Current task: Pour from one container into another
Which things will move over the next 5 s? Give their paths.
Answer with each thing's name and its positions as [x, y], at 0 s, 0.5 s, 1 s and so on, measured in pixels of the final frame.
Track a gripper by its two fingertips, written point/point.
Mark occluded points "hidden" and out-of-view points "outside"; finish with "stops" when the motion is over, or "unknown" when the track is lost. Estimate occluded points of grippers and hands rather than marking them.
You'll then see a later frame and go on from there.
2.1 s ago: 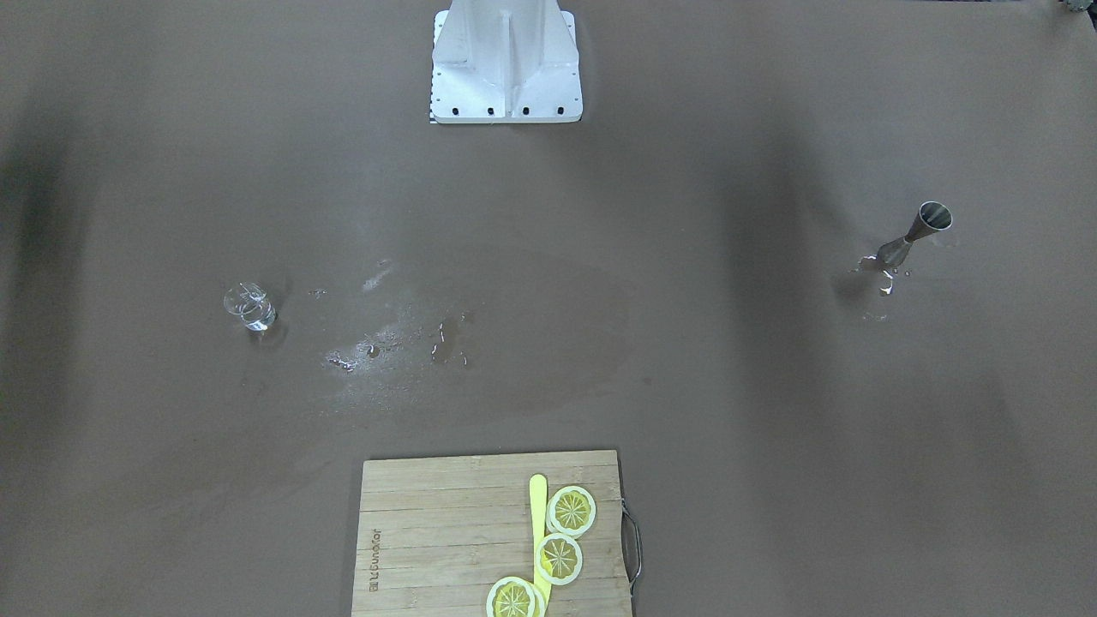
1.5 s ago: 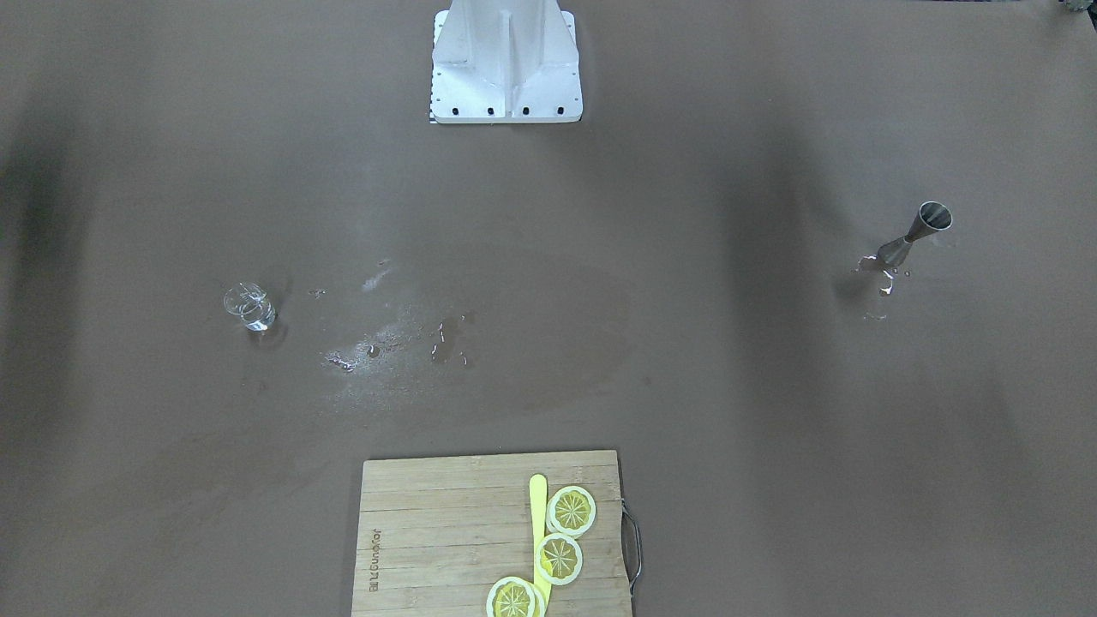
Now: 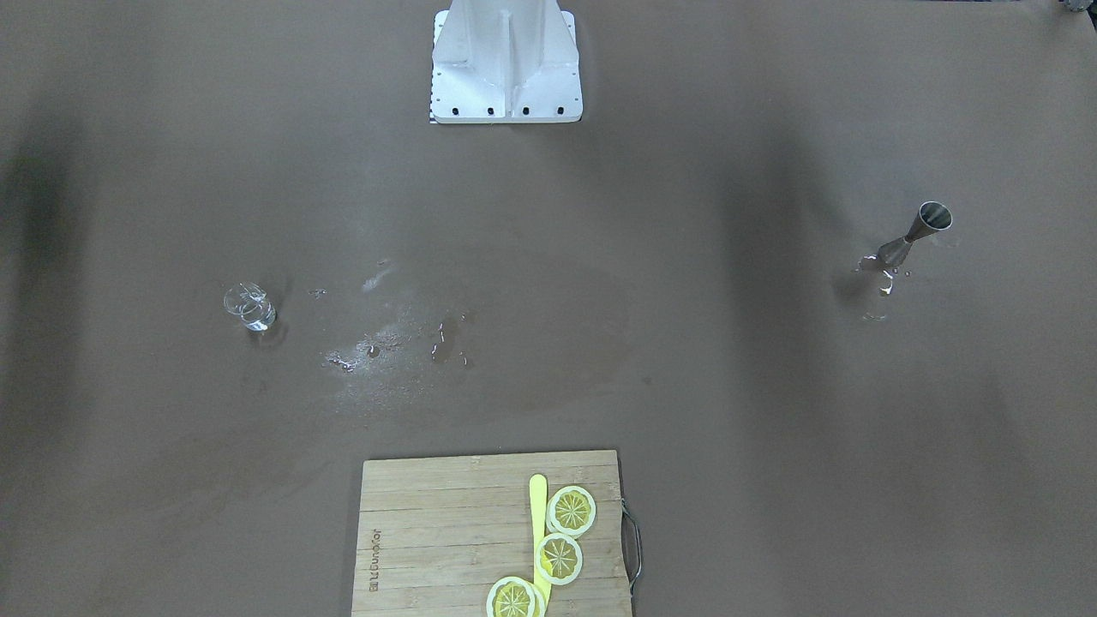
robot's left gripper: outside outside outside outside outside [1053, 243]/[983, 215] [1064, 195]/[994, 172] [1086, 177]/[1015, 161] [1056, 180]/[989, 169] [994, 167]/[932, 159] [958, 172]/[900, 163]
robot's right gripper: outside outside outside outside [26, 319]/outside [90, 311]/[33, 369] [130, 277]/[98, 339] [149, 270]/[132, 328] [187, 274]/[180, 330] [206, 286]/[202, 342] [224, 291]/[223, 346]

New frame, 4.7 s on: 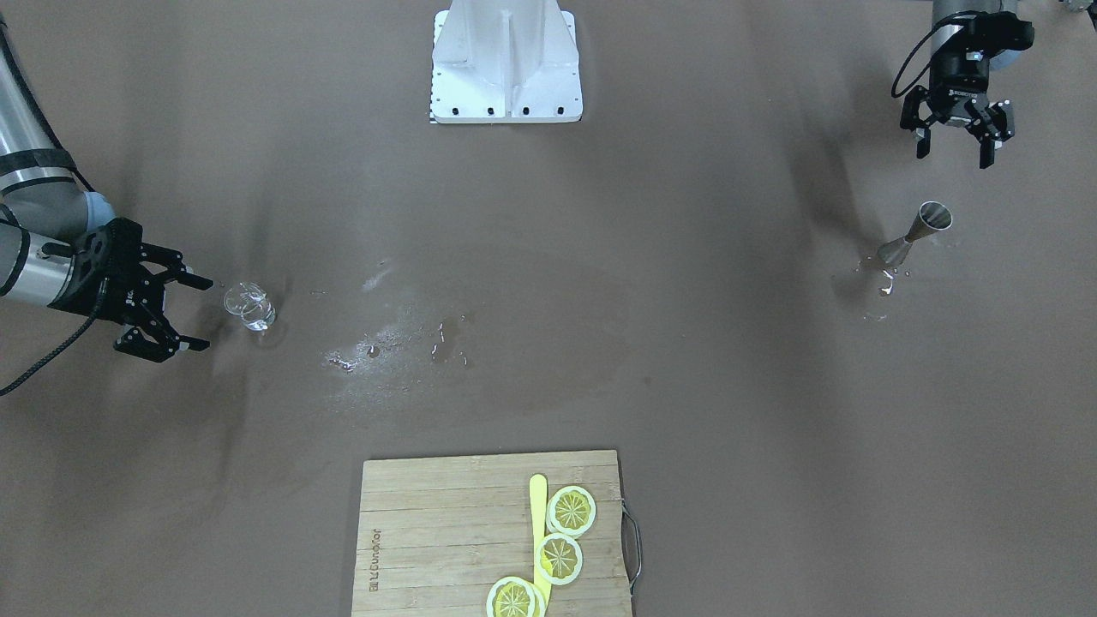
small clear glass cup: [250, 307] [250, 307] [250, 307] [250, 307] [250, 307] [244, 311] [223, 323] [203, 336] [195, 325] [188, 310] [180, 295]
steel double-cone jigger: [914, 236] [914, 236] [914, 236] [914, 236] [914, 236] [908, 235] [890, 231] [872, 227] [800, 237] [719, 249] [643, 262]
robot's left gripper: [982, 167]/[923, 158] [953, 177]/[895, 168] [950, 193]/[893, 188] [946, 206]/[893, 205] [938, 222]/[887, 225] [937, 238]/[893, 244] [918, 249]/[906, 251] [884, 246]/[871, 248] [791, 254]/[776, 254] [709, 282]/[692, 281] [647, 293]/[628, 291]
robot's right gripper: [212, 289]/[209, 345] [230, 290]/[229, 345] [247, 288]/[248, 341] [253, 288]/[254, 335] [257, 292]/[258, 331] [256, 295]/[258, 329] [253, 305]/[253, 334] [217, 324]/[214, 354] [196, 346]/[190, 380] [202, 332]/[190, 371] [204, 285]/[188, 327]

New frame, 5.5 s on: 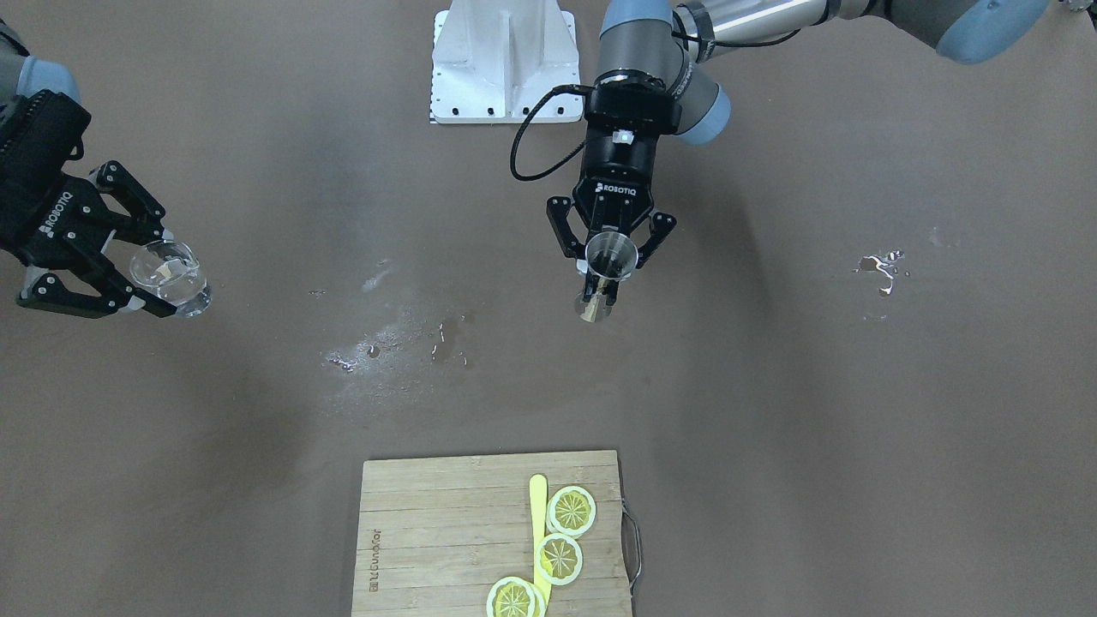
small clear glass cup: [170, 278] [212, 263] [254, 249] [297, 247] [342, 281] [379, 306] [399, 308] [413, 290] [427, 282] [441, 275] [454, 269]
steel double-cone jigger: [605, 276] [561, 285] [516, 293] [484, 299] [487, 298] [487, 294] [488, 289] [499, 287] [504, 286] stops
robot's left gripper: [607, 314]/[588, 311] [564, 329]/[547, 326] [505, 335]/[489, 331] [484, 328]/[468, 322] [484, 326]/[468, 319] [493, 328]/[477, 321] [488, 314]/[472, 307] [501, 315]/[486, 307] [510, 315]/[494, 307] stops
robot's right gripper: [194, 267]/[177, 308] [204, 259]/[190, 299] [260, 240]/[249, 281] [322, 241]/[314, 282] [355, 266]/[347, 307] [379, 305]/[371, 348] [395, 301]/[388, 346] [404, 290]/[398, 335] [415, 270]/[413, 312] [434, 264]/[434, 306] [444, 259]/[446, 301]

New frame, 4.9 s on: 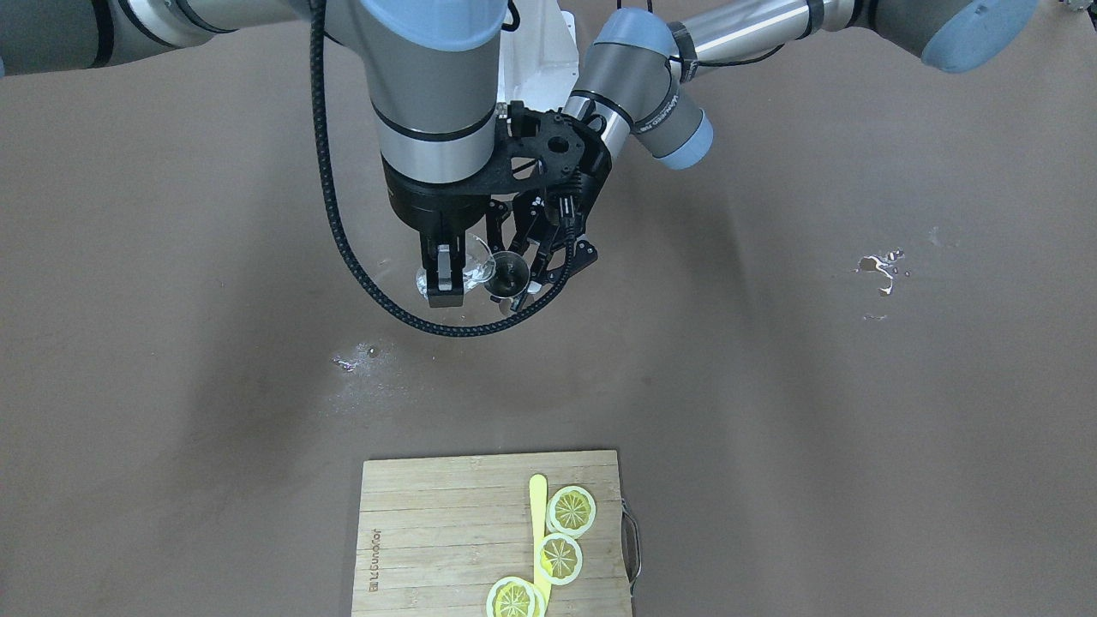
small clear glass cup: [454, 269] [453, 266] [452, 263] [451, 279] [449, 279] [448, 278] [452, 278] [458, 278] [463, 278] [416, 284] [359, 284]
robot's right gripper: [444, 260]/[446, 301] [438, 255]/[442, 297] [435, 252]/[441, 296] [436, 262]/[443, 306] [444, 268]/[452, 313] [431, 260]/[441, 306] [433, 256]/[444, 301] [438, 256]/[449, 300] [447, 259]/[458, 304] [408, 268]/[416, 316] [334, 272]/[339, 319]

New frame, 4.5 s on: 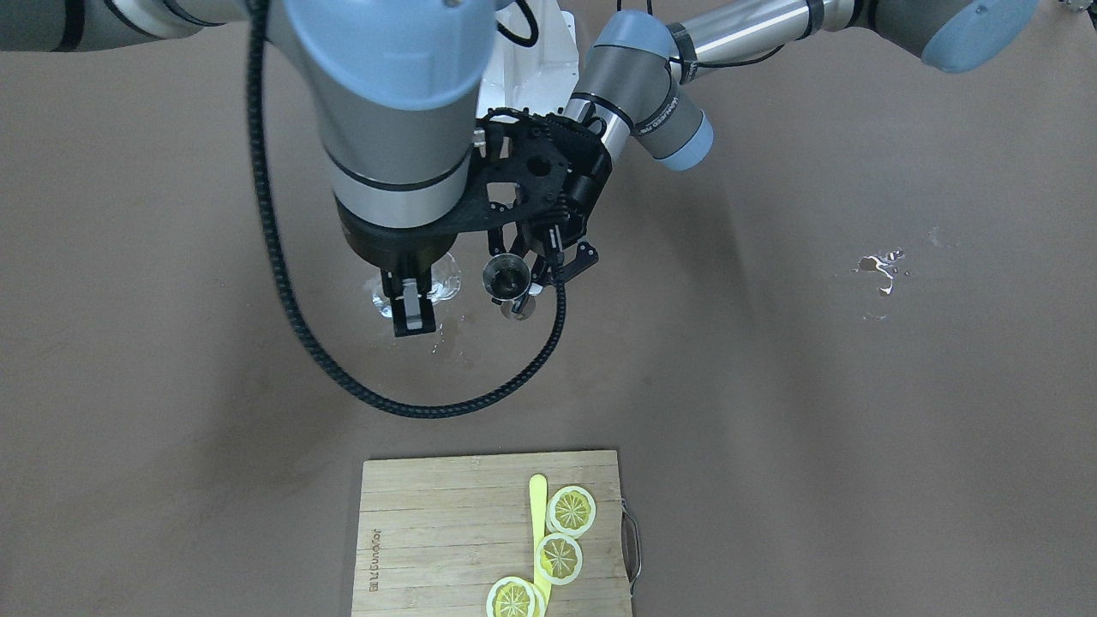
small clear glass cup: [413, 284] [355, 284] [300, 285] [273, 287] [247, 288] [219, 300] [191, 330] [182, 346] [172, 363] stops
steel double-cone jigger: [511, 286] [511, 286] [514, 287] [560, 299] [605, 311] [679, 318] [804, 312] [906, 299] [1009, 286] [1003, 275] [962, 265]
robot's left gripper: [512, 317]/[497, 309] [513, 317]/[497, 309] [512, 317]/[497, 309] [512, 316]/[497, 309] [564, 336]/[547, 329] [678, 359]/[660, 353] [802, 340]/[784, 336] [930, 324]/[911, 322] [1040, 308]/[1021, 309] [1025, 288]/[1010, 290] [967, 275]/[955, 276]
robot's right gripper: [404, 269]/[411, 317] [331, 272]/[335, 319] [301, 274]/[306, 318] [282, 276]/[285, 314] [262, 269]/[264, 305] [232, 287]/[234, 322] [199, 321]/[200, 356] [185, 348]/[187, 381] [182, 358]/[184, 390] stops

